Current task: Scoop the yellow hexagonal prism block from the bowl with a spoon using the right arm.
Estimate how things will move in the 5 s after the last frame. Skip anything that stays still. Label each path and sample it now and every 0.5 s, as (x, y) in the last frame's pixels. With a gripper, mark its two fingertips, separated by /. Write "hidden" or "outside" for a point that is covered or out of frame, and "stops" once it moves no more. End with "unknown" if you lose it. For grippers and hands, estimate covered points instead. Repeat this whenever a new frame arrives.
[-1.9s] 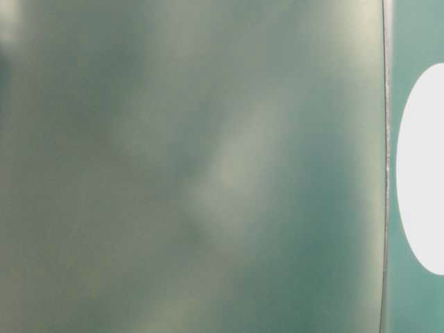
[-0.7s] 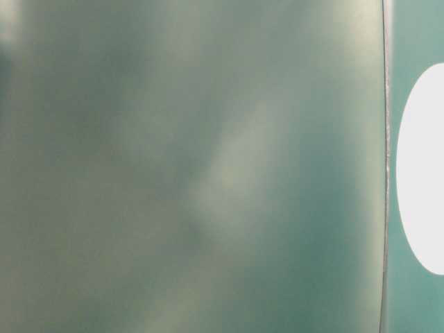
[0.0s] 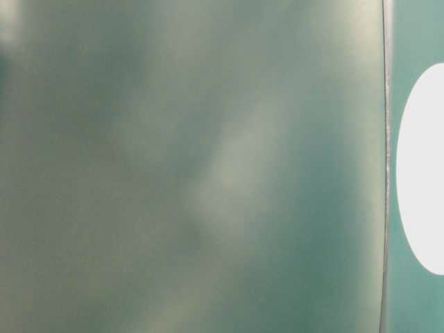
red plastic spoon: hidden hidden hidden hidden hidden (338, 47) (323, 56) (363, 60) (402, 65) (402, 72) (402, 75)
robot's right gripper: outside outside outside outside outside outside outside/(272, 13) (320, 37)/(321, 50) (381, 56)/(374, 68) (392, 66)/(385, 78) (412, 73)/(403, 83)

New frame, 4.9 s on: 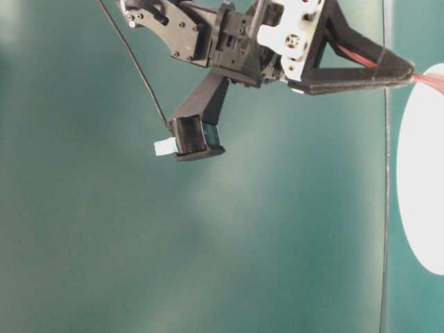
red plastic spoon: (401, 72) (404, 86) (402, 112) (405, 156) (397, 177) (379, 180) (311, 172) (314, 105) (330, 58) (384, 68) (390, 67)
robot's right gripper: (408, 74)/(400, 83) (413, 90)/(404, 96) (413, 121)/(403, 124) (390, 162)/(383, 156) (375, 184)/(370, 175) (339, 180)/(337, 172) (268, 163)/(274, 158) (265, 90)/(274, 92) (281, 43)/(289, 51) (334, 63)/(335, 68) (365, 67)/(364, 68)

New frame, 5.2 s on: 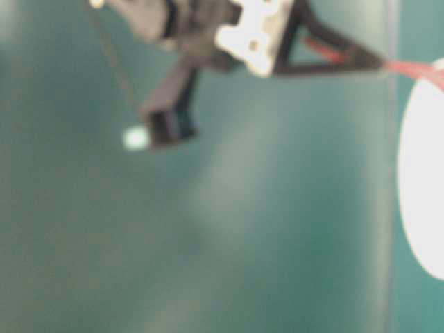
red plastic spoon: (392, 66) (394, 78) (398, 99) (399, 125) (397, 145) (395, 164) (393, 168) (395, 174) (342, 168) (287, 160) (262, 117)
yellow hexagonal block: hidden hidden hidden hidden hidden hidden hidden (439, 235) (368, 227) (293, 218) (262, 175)
robot's right gripper: (373, 72)/(370, 73) (390, 92)/(385, 91) (406, 113)/(399, 110) (403, 145)/(396, 138) (388, 170)/(382, 160) (382, 178)/(377, 167) (376, 181)/(372, 170) (363, 180)/(361, 169) (337, 173)/(337, 163) (253, 135)/(261, 132) (221, 71)/(235, 78)

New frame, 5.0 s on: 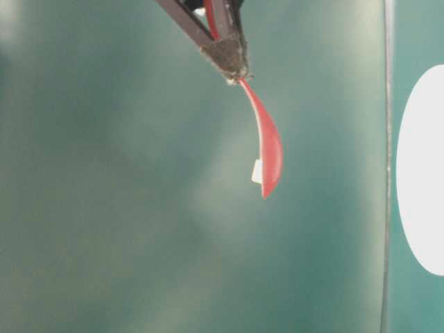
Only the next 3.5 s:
red plastic spoon: (260, 114) (252, 121) (249, 130) (249, 132) (251, 131) (254, 130) stops
yellow hexagonal block: (260, 172) (252, 181) (248, 185) (248, 186) (250, 185) (253, 184) stops
robot's right gripper: (219, 70)/(233, 77) (216, 81)/(230, 86) (214, 97)/(228, 96) (215, 97)/(229, 95) (217, 97)/(231, 95) stops

